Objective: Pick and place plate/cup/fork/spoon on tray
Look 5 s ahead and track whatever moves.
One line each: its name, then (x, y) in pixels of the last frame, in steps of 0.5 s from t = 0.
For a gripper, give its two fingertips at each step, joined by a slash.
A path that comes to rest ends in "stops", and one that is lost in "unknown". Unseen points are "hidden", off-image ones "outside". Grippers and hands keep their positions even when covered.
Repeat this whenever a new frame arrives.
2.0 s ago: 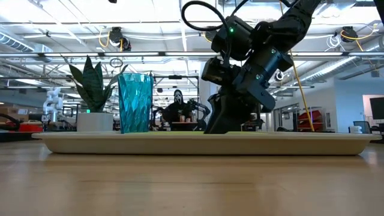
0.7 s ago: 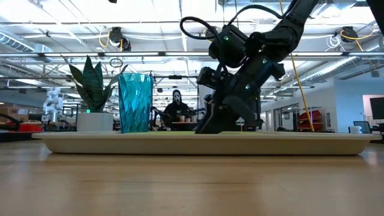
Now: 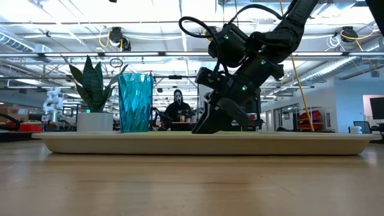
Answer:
robot's right gripper: (195, 137)/(194, 133) (190, 132)/(189, 129) (192, 138)/(190, 135) (185, 139)/(185, 136) (186, 139)/(185, 136) (183, 131)/(182, 129) (217, 92)/(220, 90) (273, 99)/(277, 97) (300, 128)/(303, 125) (301, 128)/(305, 126) (303, 136)/(306, 134)

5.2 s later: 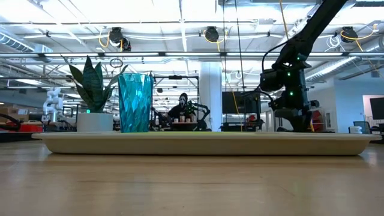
spoon with yellow handle: hidden hidden hidden (312, 127) (309, 102) (298, 107) (299, 127) hidden hidden hidden hidden
robot's right gripper: (301, 135)/(304, 133) (312, 140)/(316, 138) (312, 140)/(313, 139) (313, 125)/(314, 125) (308, 97)/(309, 97) (285, 100)/(286, 101) (291, 125)/(292, 126) (286, 128)/(295, 131) (285, 128)/(288, 130) (275, 126)/(266, 123) (279, 126)/(267, 124)

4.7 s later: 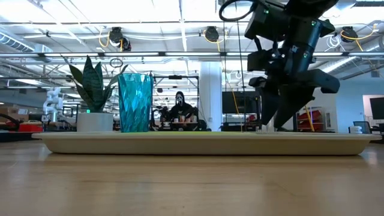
robot's right gripper: (275, 126)/(264, 123) (288, 138)/(274, 136) (284, 139)/(271, 136) (281, 139)/(272, 136) (280, 138)/(274, 136) (278, 137)/(279, 137) (268, 103)/(264, 104) (279, 130)/(268, 126) (271, 126)/(261, 125) (279, 141)/(263, 139) (280, 149)/(268, 145)

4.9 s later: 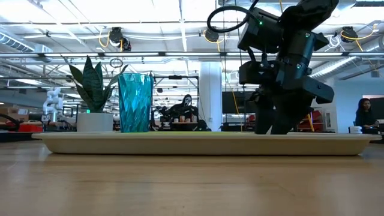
cream tray: (206, 143) (206, 143) (206, 143) (206, 143) (206, 144) (205, 145) (205, 146) (212, 144) (224, 144) (236, 144) (238, 145)
blue faceted cup: (136, 103) (136, 103) (136, 103) (136, 103) (136, 103) (135, 102) (134, 101) (136, 101) (141, 101) (145, 101) (146, 101)
green plate: (197, 133) (197, 133) (197, 133) (197, 133) (197, 133) (195, 133) (195, 133) (197, 133) (202, 133) (207, 133) (208, 133)
robot's right gripper: (278, 148)/(264, 144) (284, 151)/(280, 147) (271, 128)/(274, 128) (274, 131)/(277, 129) (289, 142)/(293, 139) (301, 143)/(302, 144) (300, 143)/(301, 143) (293, 142)/(292, 140) (295, 139)/(295, 138) (295, 131)/(295, 131) (295, 124)/(297, 124)

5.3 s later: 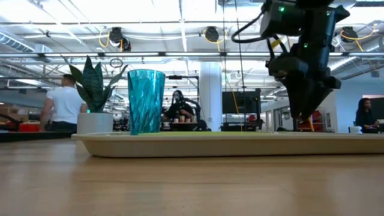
robot's right gripper: (296, 117)/(305, 118) (291, 121)/(299, 121) (298, 130)/(309, 131) (288, 119)/(300, 121) (250, 96)/(260, 101) (228, 93)/(236, 100) (184, 62)/(192, 74) (218, 89)/(227, 97) (282, 113)/(290, 111) (303, 137)/(313, 134) (300, 138)/(310, 136)

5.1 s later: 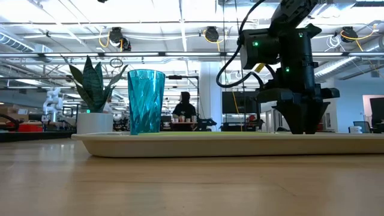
cream tray: (238, 145) (238, 145) (238, 145) (238, 145) (239, 145) (242, 145) (242, 145) (242, 145) (241, 145) (234, 145) (216, 145)
blue faceted cup: (146, 101) (146, 101) (146, 101) (146, 101) (147, 101) (149, 100) (149, 100) (149, 100) (148, 100) (144, 100) (134, 100)
green plate: (208, 133) (208, 133) (208, 133) (208, 133) (210, 133) (214, 134) (214, 134) (214, 134) (213, 134) (208, 134) (200, 134)
robot's right gripper: (301, 138)/(310, 136) (303, 138)/(309, 136) (318, 136)/(322, 134) (321, 136)/(325, 135) (339, 145)/(343, 144) (335, 135)/(339, 135) (328, 134)/(333, 134) (336, 110)/(341, 109) (371, 134)/(376, 133) (362, 136)/(367, 136) (356, 136)/(362, 137)

